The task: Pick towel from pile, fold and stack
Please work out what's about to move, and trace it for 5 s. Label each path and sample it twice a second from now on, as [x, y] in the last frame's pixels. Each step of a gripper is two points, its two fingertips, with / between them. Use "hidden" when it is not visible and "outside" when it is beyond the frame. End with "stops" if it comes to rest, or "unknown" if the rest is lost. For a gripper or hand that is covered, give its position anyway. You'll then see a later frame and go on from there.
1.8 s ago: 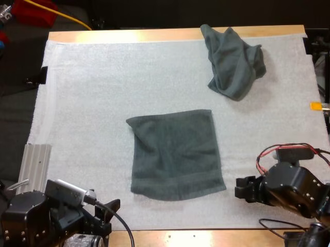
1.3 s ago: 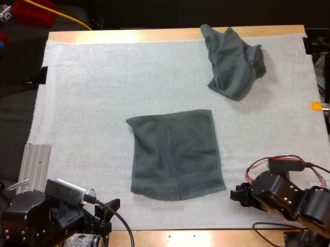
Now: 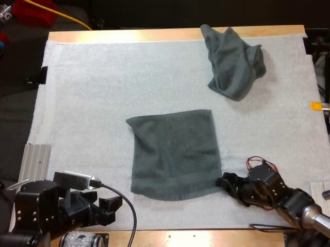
robot's left gripper: [98, 196]/[120, 197] [98, 196]/[120, 197] [98, 196]/[120, 196] [104, 198]/[124, 197] [121, 194]/[139, 192] [130, 187]/[148, 182] [135, 188]/[152, 183] [140, 193]/[156, 185] [152, 197]/[168, 193] [151, 199]/[164, 196] [149, 200]/[153, 199]
robot's right gripper: [218, 182]/[233, 186] [212, 177]/[225, 183] [218, 181]/[221, 182] [225, 185]/[227, 186] [232, 184]/[234, 185] stops

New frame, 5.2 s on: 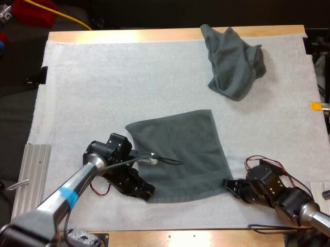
dark gray towel: [178, 157] [176, 159] [174, 167] [174, 161] [173, 152] [173, 150] [173, 148] stops
robot's left gripper: [150, 195]/[151, 195] [147, 200]/[148, 200] [144, 209]/[145, 209] [158, 189]/[158, 189] [148, 168]/[149, 167] [143, 160]/[143, 160] [135, 156]/[136, 156] [129, 159]/[143, 153] [139, 156]/[150, 147] [132, 149]/[139, 137] [125, 146]/[129, 132]
robot's right gripper: [232, 184]/[234, 184] [229, 176]/[231, 175] [230, 189]/[232, 188] [222, 163]/[224, 163] [215, 143]/[216, 144] [210, 135]/[212, 136] [213, 130]/[214, 131] [209, 124]/[217, 129] [200, 111]/[211, 117] [191, 125]/[201, 128] [199, 134]/[213, 134]

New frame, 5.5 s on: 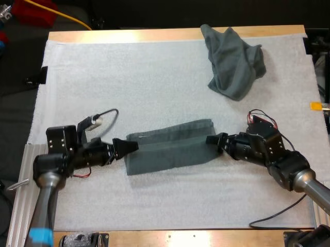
dark gray towel: [172, 148] [172, 148] [172, 148] [172, 148] [172, 148] [172, 148] [172, 148] [189, 149] [206, 150] [221, 151] [219, 151]
robot's left gripper: [128, 150]/[138, 142] [120, 167]/[137, 163] [110, 169]/[130, 169] [114, 170]/[134, 171] [116, 171]/[135, 172] [121, 173]/[139, 174] [124, 174]/[140, 176] [125, 175]/[142, 177] [127, 178]/[142, 180] [128, 182]/[144, 184] [129, 183]/[145, 186]
robot's right gripper: [209, 140]/[225, 138] [218, 148]/[235, 145] [230, 146]/[250, 139] [237, 132]/[256, 129] [231, 128]/[246, 127] [217, 138]/[231, 136] [206, 141]/[219, 140] [209, 147]/[211, 147] [237, 151]/[238, 151] [265, 150]/[267, 150] [255, 148]/[256, 148]

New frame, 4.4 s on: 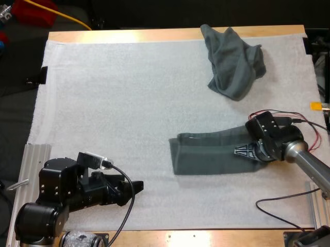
dark gray towel: [220, 151] [222, 151] [208, 151] [202, 152] [200, 153] [198, 154] stops
robot's right gripper: [263, 151]/[264, 151] [259, 149]/[261, 149] [223, 145]/[224, 144] [201, 153]/[202, 153] [193, 153]/[194, 153] [182, 156]/[191, 155] [169, 158]/[184, 156] [177, 155]/[195, 152] [204, 157]/[224, 150] [208, 154]/[229, 146] [194, 148]/[213, 140]

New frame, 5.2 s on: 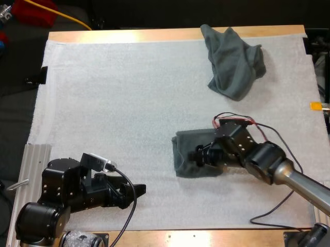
robot's left gripper: [129, 183]/[145, 186] [129, 183]/[145, 186] [129, 184]/[145, 187] [129, 185]/[145, 188] [129, 185]/[145, 188] [130, 179]/[146, 182] [140, 160]/[156, 159] [147, 148]/[162, 144] [164, 157]/[180, 152] [172, 156]/[188, 148] [175, 159]/[191, 150]
robot's right gripper: [191, 154]/[209, 146] [190, 159]/[208, 151] [194, 157]/[212, 150] [194, 161]/[213, 154] [197, 157]/[216, 149] [207, 160]/[227, 151] [212, 162]/[231, 152] [211, 163]/[230, 153] [209, 160]/[229, 150] stops

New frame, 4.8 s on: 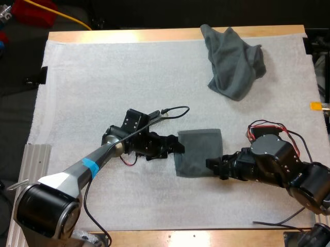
dark gray towel: [199, 153] [199, 153] [201, 153] [197, 147] [175, 132] [142, 128] [107, 135] [95, 140] [89, 143] [85, 145] [85, 145]
robot's left gripper: [173, 157]/[188, 148] [185, 164]/[202, 157] [198, 167]/[213, 160] [204, 162]/[205, 161] [180, 131]/[181, 130] [141, 129]/[142, 129] [108, 136]/[109, 136] [89, 144]/[90, 144] [70, 146]/[87, 142] [56, 131]/[80, 126] [61, 125]/[86, 122]
robot's right gripper: [208, 162]/[227, 152] [208, 162]/[226, 152] [207, 164]/[225, 153] [207, 164]/[225, 153] [203, 157]/[221, 147] [202, 158]/[220, 148] [202, 158]/[220, 148] [200, 161]/[217, 150] stops

